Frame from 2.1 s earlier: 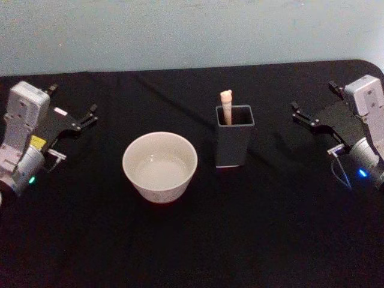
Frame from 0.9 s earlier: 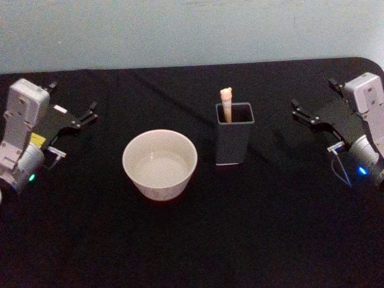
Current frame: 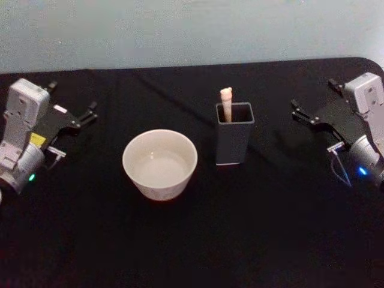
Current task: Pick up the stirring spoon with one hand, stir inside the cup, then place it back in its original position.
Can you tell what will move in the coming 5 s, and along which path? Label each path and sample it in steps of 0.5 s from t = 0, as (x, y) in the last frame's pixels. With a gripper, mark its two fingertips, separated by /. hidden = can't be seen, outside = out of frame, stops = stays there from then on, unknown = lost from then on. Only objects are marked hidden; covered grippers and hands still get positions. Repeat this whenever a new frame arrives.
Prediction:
metal spoon with cream handle: (229, 124) (229, 124) (229, 124) (229, 124) (229, 124) (229, 124) (229, 124) (230, 123) (233, 116) (234, 95) (228, 69)
robot's right gripper: (294, 101)/(330, 81) (280, 92)/(315, 72) (245, 97)/(278, 74) (222, 106)/(253, 84) (212, 102)/(244, 82) (211, 101)/(243, 81) (215, 98)/(238, 83) (223, 93)/(232, 88) (224, 92)/(232, 87) (229, 63)/(238, 58) (231, 25)/(240, 21)

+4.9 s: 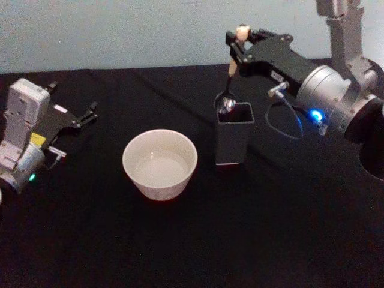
metal spoon with cream handle: (233, 70) (211, 65) (178, 94) (165, 123) (161, 134) (160, 138) (160, 145) (160, 152) (159, 151) (165, 137) (179, 144)
robot's right gripper: (231, 32)/(240, 28) (210, 29)/(219, 24) (176, 60)/(184, 54) (160, 98)/(168, 91) (153, 108)/(160, 101) (157, 106)/(164, 99) (170, 108)/(177, 101) (165, 128)/(172, 120) (149, 125)/(156, 117) (159, 112)/(166, 105) (173, 118)/(180, 111)

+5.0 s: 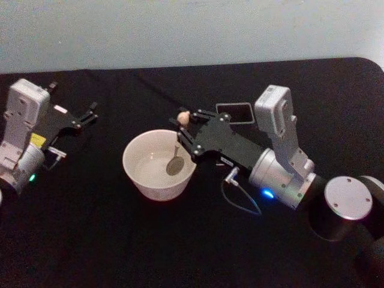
metal spoon with cream handle: (179, 144) (166, 156) (153, 145) (169, 133) (174, 148) (162, 156) (152, 149) (158, 136) (164, 120) (181, 82) (221, 59)
robot's right gripper: (173, 118)/(180, 111) (160, 133)/(167, 124) (145, 120)/(153, 112) (163, 105)/(170, 98) (173, 123)/(180, 115) (154, 133)/(161, 125) (140, 117)/(148, 109) (154, 106)/(161, 98) (158, 95)/(166, 88) (178, 53)/(187, 44) (221, 27)/(231, 19)

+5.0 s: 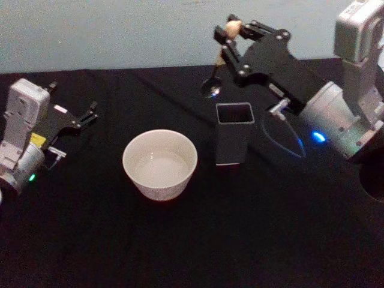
metal spoon with cream handle: (221, 59) (238, 73) (241, 90) (236, 109) (233, 122) (231, 127) (231, 127) (230, 126) (228, 125) stops
robot's right gripper: (221, 27)/(231, 19) (243, 41)/(253, 33) (239, 57)/(248, 50) (232, 82)/(240, 75) (229, 94)/(236, 88) (227, 99)/(235, 94) (227, 101)/(234, 95) (221, 104)/(239, 90) (214, 109)/(246, 85) (234, 62)/(271, 44) (258, 85)/(294, 69)

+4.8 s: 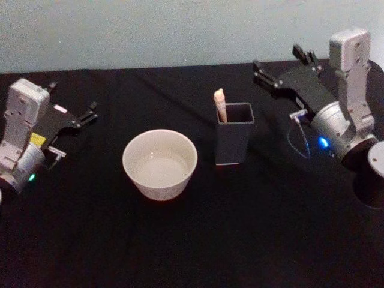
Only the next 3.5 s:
robot's right gripper: (257, 63)/(295, 48) (256, 107)/(290, 92) (257, 111)/(291, 96) stops

